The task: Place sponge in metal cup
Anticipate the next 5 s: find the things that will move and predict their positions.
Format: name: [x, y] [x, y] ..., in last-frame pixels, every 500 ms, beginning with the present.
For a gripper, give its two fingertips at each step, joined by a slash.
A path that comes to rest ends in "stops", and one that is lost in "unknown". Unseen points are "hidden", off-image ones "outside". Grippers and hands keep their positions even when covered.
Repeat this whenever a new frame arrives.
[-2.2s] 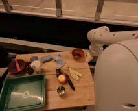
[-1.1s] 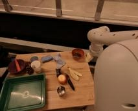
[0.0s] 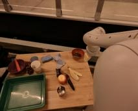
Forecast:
robot's right gripper: [87, 61]/[100, 55] [76, 56]/[87, 47] [64, 54]/[73, 42] [64, 54]/[72, 42] [61, 56]/[68, 44] [56, 57]/[63, 46] [53, 56]/[59, 46] [53, 56]/[60, 47] [49, 56]/[54, 47] [46, 58]/[49, 49] [45, 60]/[47, 49]

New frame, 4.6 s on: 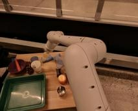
blue sponge: [47, 59] [47, 59] [47, 59] [47, 59] [47, 59] [47, 59] [47, 59] [47, 60] [48, 59] [50, 57] [51, 55]
robot's right gripper: [45, 59]/[48, 49] [45, 60]/[47, 50] [43, 62]/[45, 52] [46, 62]/[48, 52] [48, 62]/[50, 52] [47, 62]/[48, 52] [46, 63]/[47, 53] [46, 63]/[46, 56] [46, 61]/[46, 59] [47, 57]/[47, 56] [49, 53]/[49, 53]

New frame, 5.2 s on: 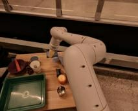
blue sponge: [52, 54] [56, 57] [56, 62] [55, 66] [55, 66] [56, 69] [61, 75] [60, 80] [60, 86] [61, 88] [61, 89]
robot's right gripper: [51, 54]/[51, 53] [56, 56]/[56, 56] [54, 62]/[54, 61] [55, 65]/[55, 64] [55, 65]/[55, 64] [55, 68]/[55, 67] [59, 74]/[59, 73] [58, 79]/[59, 78] [58, 85]/[59, 84] [59, 91]/[61, 84] [58, 93]/[62, 82]

